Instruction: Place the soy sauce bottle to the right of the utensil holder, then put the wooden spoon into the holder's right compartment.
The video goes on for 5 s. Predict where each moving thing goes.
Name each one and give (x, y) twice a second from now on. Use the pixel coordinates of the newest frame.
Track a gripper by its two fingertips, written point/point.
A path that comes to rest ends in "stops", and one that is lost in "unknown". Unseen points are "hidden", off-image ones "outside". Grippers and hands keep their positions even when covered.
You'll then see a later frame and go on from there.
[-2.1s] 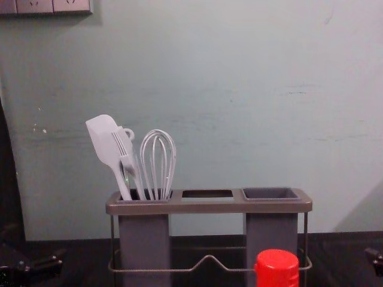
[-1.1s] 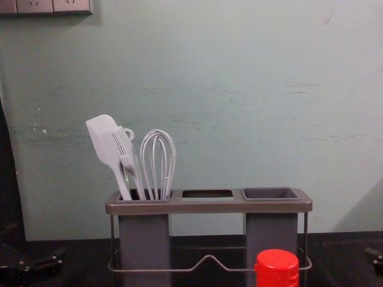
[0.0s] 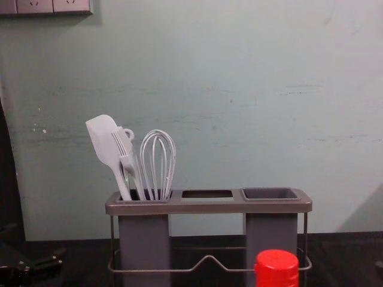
soy sauce bottle with red cap: (277, 270) (277, 270) (277, 270) (277, 270) (277, 270) (277, 270) (321, 264) (376, 257) (367, 248) (355, 241) (344, 241)
robot's right gripper: outside outside outside outside/(344, 270) outside/(296, 259) (235, 284)/(271, 258) (266, 265)/(288, 250) (359, 222)/(378, 212) (360, 194)/(377, 188) (340, 191)/(356, 187) (329, 190)/(344, 187)

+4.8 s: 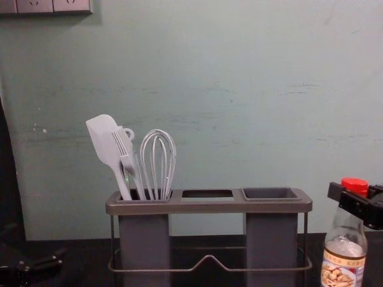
soy sauce bottle with red cap: (346, 240) (341, 242) (338, 243) (336, 243) (336, 243) (336, 243) (336, 243) (336, 243) (336, 243) (336, 243) hidden
robot's right gripper: (333, 190)/(348, 187) (328, 193)/(344, 190) (337, 157)/(372, 152) (312, 155)/(354, 147) (226, 279)/(273, 251) outside outside outside outside outside outside

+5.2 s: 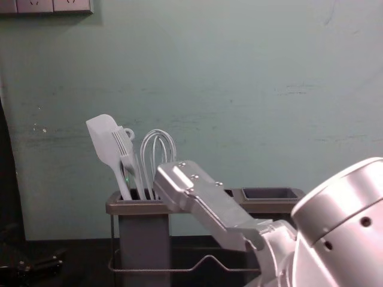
wooden spoon: hidden hidden hidden hidden (233, 283) (249, 266) (277, 238) (279, 234) (281, 191) (283, 148) (280, 102)
robot's right gripper: outside outside outside outside outside (219, 280)/(268, 258) (236, 223)/(286, 199) (239, 219)/(288, 194) (238, 219)/(288, 194) (236, 125)/(284, 107) (239, 47)/(283, 29)

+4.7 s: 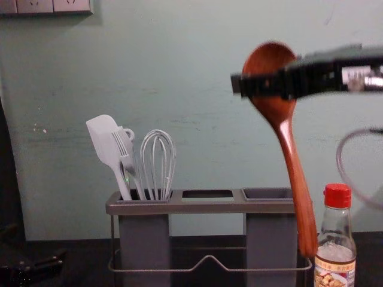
wooden spoon: (284, 130) (277, 83) (265, 76) (253, 111) (251, 154) (254, 163) (256, 171) (259, 179) (259, 181) (253, 185) (253, 185)
robot's right gripper: (238, 81)/(284, 63) (237, 38)/(279, 20) (231, 40)/(269, 25) (219, 75)/(256, 60) (219, 123)/(255, 107) (221, 138)/(257, 121) (225, 145)/(261, 129) (228, 152)/(264, 137) (229, 153)/(265, 137) (227, 148)/(271, 130) (238, 103)/(285, 86)

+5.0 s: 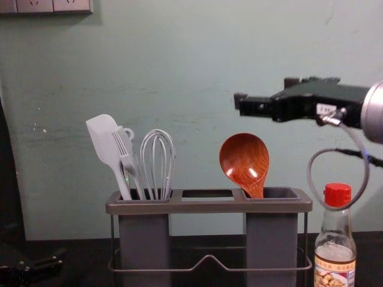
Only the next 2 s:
robot's right gripper: (238, 103)/(285, 86) (297, 61)/(346, 43) (356, 110)/outside (357, 202)/outside (355, 208)/outside

